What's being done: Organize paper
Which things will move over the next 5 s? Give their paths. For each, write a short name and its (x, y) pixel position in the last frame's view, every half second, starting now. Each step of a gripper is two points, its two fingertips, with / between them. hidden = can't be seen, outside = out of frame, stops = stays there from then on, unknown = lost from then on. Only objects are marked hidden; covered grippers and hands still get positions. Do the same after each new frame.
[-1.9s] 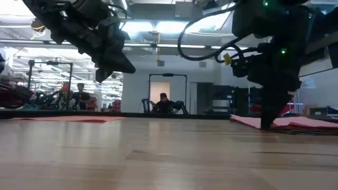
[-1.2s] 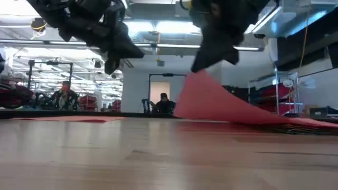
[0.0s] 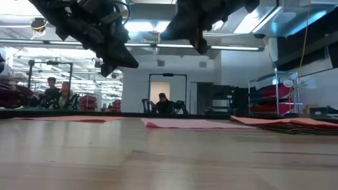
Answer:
pink paper sheet: (193, 124) (193, 124) (193, 124) (167, 130) (141, 136) (105, 138) (53, 135) (33, 134) (32, 134) (31, 132) (30, 131)
left gripper: (104, 77)/(138, 66) (131, 97)/(154, 92) (157, 117)/(169, 117) (106, 125)/(116, 125) (55, 134)/(63, 134) (25, 139)/(32, 139) outside outside (58, 87)/(63, 86) outside outside
right gripper: (160, 37)/(203, 54) (184, 37)/(220, 47) (208, 36)/(237, 40) (211, 38)/(237, 41) (213, 40)/(236, 41) (214, 41)/(236, 41) (214, 41)/(235, 40) (213, 41)/(234, 40) (213, 41)/(234, 41) (214, 44)/(235, 43) (215, 46)/(235, 44)

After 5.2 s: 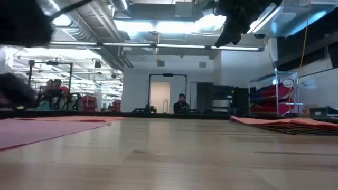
pink paper sheet: (29, 131) (26, 129) (24, 128) stops
left gripper: outside outside outside outside outside outside outside outside outside (80, 27)/(108, 0) (106, 40)/(142, 4)
right gripper: (215, 46)/(236, 45) (215, 46)/(236, 45) (215, 46)/(236, 45) (215, 46)/(236, 45) (215, 46)/(236, 45) (215, 46)/(236, 45) (215, 46)/(236, 45) (215, 46)/(236, 45) (220, 38)/(236, 40) (224, 29)/(237, 36) (271, 38)/(284, 39)

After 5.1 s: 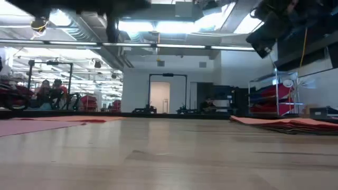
orange paper sheet: (285, 122) (285, 122) (285, 122) (285, 122) (285, 122) (285, 122) (285, 123) (271, 118) (249, 108) (222, 100) (183, 99)
left gripper: (112, 43)/(150, 5) (99, 77)/(133, 41) (91, 89)/(130, 63) (89, 94)/(128, 74) (88, 96)/(126, 78) (88, 96)/(126, 79) (88, 97)/(126, 80) (89, 95)/(127, 76) (91, 93)/(128, 69) (92, 87)/(127, 59) (91, 68)/(121, 36)
right gripper: (283, 41)/(296, 40) (304, 61)/(318, 59) (297, 80)/(311, 88) (280, 104)/(289, 107) (280, 109)/(290, 111) (286, 114)/(299, 117) (290, 126)/(305, 130) (266, 110)/(275, 113) (226, 81)/(231, 84) (188, 58)/(191, 60) (159, 54)/(161, 56)

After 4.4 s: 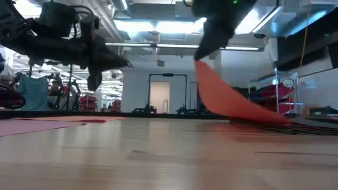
orange paper sheet: (230, 101) (191, 99) (151, 97) (117, 97) (107, 101) (104, 104) (118, 115) (124, 120) (124, 120) (102, 119) (103, 119)
left gripper: (92, 91)/(128, 64) (91, 72)/(122, 41) (90, 52)/(117, 18) (89, 37)/(111, 0) (86, 37)/(108, 0) (84, 36)/(107, 0) (84, 39)/(107, 2) (80, 51)/(110, 18) (73, 63)/(109, 39) (70, 53)/(107, 34) (68, 56)/(105, 38)
right gripper: (194, 59)/(197, 60) (165, 55)/(167, 57) (135, 51)/(138, 54) (109, 49)/(111, 52) (92, 53)/(93, 56) (90, 56)/(92, 58) (126, 72)/(129, 72) (171, 100)/(174, 100) (182, 123)/(185, 122) (146, 116)/(149, 116) (153, 110)/(156, 111)

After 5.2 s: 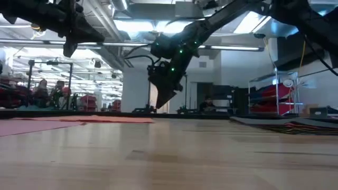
orange paper sheet: (104, 119) (104, 119) (104, 119) (97, 119) (89, 119) (84, 119) (84, 119) (83, 118) stops
left gripper: (67, 57)/(105, 40) (67, 58)/(105, 40) (67, 58)/(105, 40) (67, 58)/(105, 40) (67, 58)/(105, 41) (67, 58)/(104, 41) (66, 58)/(104, 42) (66, 59)/(104, 43) (66, 59)/(104, 43) (64, 60)/(101, 47) (62, 61)/(98, 53)
right gripper: (156, 108)/(159, 109) (154, 112)/(158, 112) (153, 112)/(156, 113) (147, 115)/(150, 116) (140, 117)/(143, 119) (138, 118)/(141, 121) (143, 118)/(145, 120) (136, 117)/(139, 119) (136, 110)/(140, 108) (146, 90)/(151, 88) (155, 64)/(161, 64)

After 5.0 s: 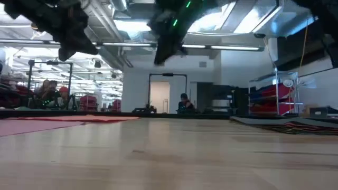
orange paper sheet: (81, 118) (81, 118) (81, 118) (81, 118) (81, 118) (81, 118) (81, 118) (80, 118) (72, 118) stops
left gripper: (62, 61)/(98, 53) (97, 78)/(118, 73) (133, 96)/(139, 94) (141, 103)/(144, 102) (142, 107)/(145, 106) (143, 111)/(146, 111) (142, 119)/(144, 118) (138, 119)/(141, 118) (128, 117)/(130, 116) (132, 120)/(134, 119) (125, 118)/(127, 117)
right gripper: (155, 64)/(161, 64) (176, 45)/(188, 42) (197, 25)/(216, 20) (201, 21)/(221, 15) stops

